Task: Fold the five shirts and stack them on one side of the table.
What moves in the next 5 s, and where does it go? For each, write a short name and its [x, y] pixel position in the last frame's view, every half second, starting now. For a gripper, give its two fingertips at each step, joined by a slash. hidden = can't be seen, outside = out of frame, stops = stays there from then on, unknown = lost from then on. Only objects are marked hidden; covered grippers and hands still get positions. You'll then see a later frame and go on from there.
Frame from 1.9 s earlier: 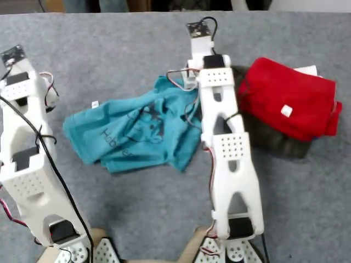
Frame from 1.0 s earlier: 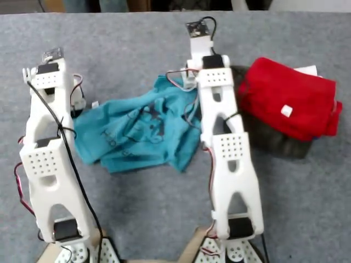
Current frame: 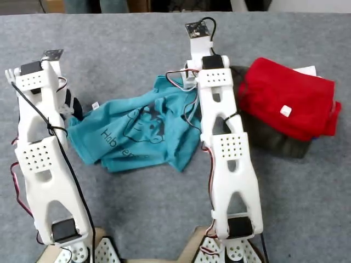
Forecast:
teal T-shirt: [139, 128] [139, 128] [129, 122] [122, 117] [122, 118] [129, 136] [134, 148] stops
left gripper: [82, 120]/[65, 123] [77, 119]/[69, 121] [48, 115]/[44, 117] [32, 115]/[29, 117] [34, 116]/[30, 119] [29, 120]/[25, 122] [26, 123]/[21, 125] [26, 125]/[22, 127] stops
right gripper: [197, 101]/[201, 100] [197, 101]/[201, 100] [199, 90]/[206, 90] [176, 101]/[187, 98] [169, 111]/[177, 109] [184, 137]/[189, 135] [186, 138]/[192, 135] [181, 112]/[189, 107] [179, 101]/[188, 96] [180, 102]/[189, 97] [180, 105]/[189, 101]

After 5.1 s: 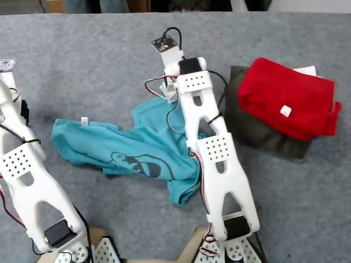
teal T-shirt: [135, 147] [135, 147] [135, 147] [135, 147] [137, 143] [137, 143] [137, 143] [137, 143] [137, 143] [134, 137] [120, 103]
left gripper: [27, 125]/[23, 128] [27, 125]/[23, 128] [27, 125]/[23, 128] [27, 124]/[23, 126] [34, 117]/[28, 120] [62, 119]/[49, 123] [66, 125]/[52, 126] [67, 125]/[53, 127] [65, 125]/[58, 127] [59, 116]/[55, 118] [30, 70]/[26, 74]
right gripper: [180, 107]/[189, 103] [175, 102]/[185, 98] [171, 109]/[180, 104] [177, 106]/[181, 104] [185, 101]/[189, 99] [185, 101]/[190, 100] [185, 101]/[190, 100] [185, 101]/[190, 100] [185, 101]/[190, 100] [186, 94]/[190, 92] [188, 53]/[193, 51]

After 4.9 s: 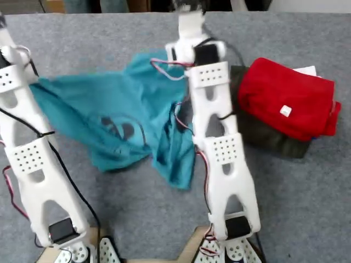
teal T-shirt: [123, 114] [107, 59] [111, 97] [114, 120] [114, 94] [119, 114] [118, 129] [115, 132] [113, 134] [112, 136] [112, 137]
left gripper: [37, 79]/[32, 83] [1, 33]/[0, 37] [5, 62]/[2, 65] [8, 75]/[3, 78] [15, 46]/[11, 49] [44, 108]/[39, 111] [50, 144]/[45, 147] [46, 151]/[42, 154] [44, 154]/[40, 157] [42, 158]/[38, 161] [36, 160]/[30, 166]
right gripper: [186, 65]/[191, 64] [195, 4]/[200, 2] [181, 4]/[186, 2] [168, 6]/[173, 4] [158, 12]/[163, 10] [165, 41]/[170, 39] [177, 99]/[181, 97] [183, 134]/[187, 131] [185, 147]/[189, 144] [188, 161]/[192, 157] [185, 156]/[192, 150]

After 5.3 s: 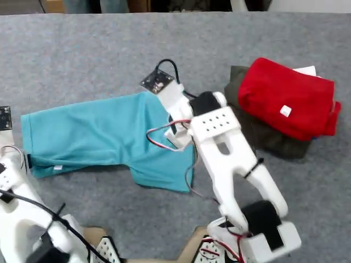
teal T-shirt: [111, 138] [111, 138] [112, 137] [113, 135] [113, 135] [113, 135] [112, 135] [110, 133] [108, 131] stops
left gripper: [31, 161]/[24, 170] [34, 146]/[24, 156] [40, 124]/[32, 133] [42, 125]/[36, 131] [42, 126]/[36, 132] [34, 128]/[29, 134] stops
right gripper: [182, 146]/[191, 138] [173, 119]/[181, 111] [176, 102]/[182, 98] [184, 95]/[190, 92] [178, 122]/[184, 116] [174, 178]/[179, 171] [175, 180]/[178, 175] [170, 156]/[173, 152] [159, 129]/[162, 125] [154, 116]/[159, 110] [152, 112]/[159, 104]

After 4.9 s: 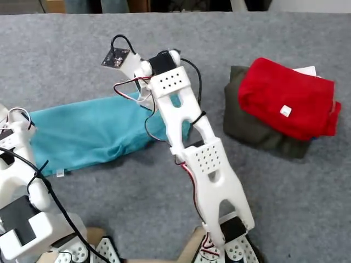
teal T-shirt: [107, 130] [109, 131] [110, 132] [108, 131] [106, 129] [107, 130] [107, 130] [101, 125] [102, 123] stops
right gripper: [152, 109]/[159, 100] [152, 125]/[158, 117] [156, 147]/[161, 139] [156, 147]/[160, 141] [145, 111]/[150, 105] [147, 110]/[154, 103] [155, 147]/[160, 141] [135, 119]/[139, 116] [129, 103]/[134, 97] [150, 107]/[157, 101] [169, 110]/[176, 104]

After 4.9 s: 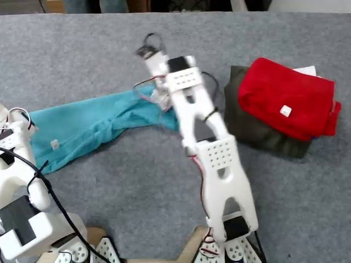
teal T-shirt: [103, 123] [106, 119] [110, 116] [111, 114] [111, 114] [104, 116] [73, 127] [66, 126] [80, 117] [86, 118] [90, 119]
left gripper: [34, 128]/[29, 134] [34, 128]/[29, 134] [34, 128]/[29, 134] [27, 120]/[19, 128] [45, 133]/[27, 141] [49, 142]/[30, 147] outside outside [78, 105]/[74, 106] [103, 107]/[99, 108] [123, 104]/[110, 106]
right gripper: [167, 110]/[175, 104] [174, 110]/[180, 105] [180, 110]/[185, 105] [186, 83]/[192, 78] [190, 93]/[196, 88] [187, 95]/[193, 90] [179, 92]/[186, 87] [190, 73]/[197, 68] [240, 60]/[247, 57] [240, 60]/[247, 57] [236, 61]/[243, 57]

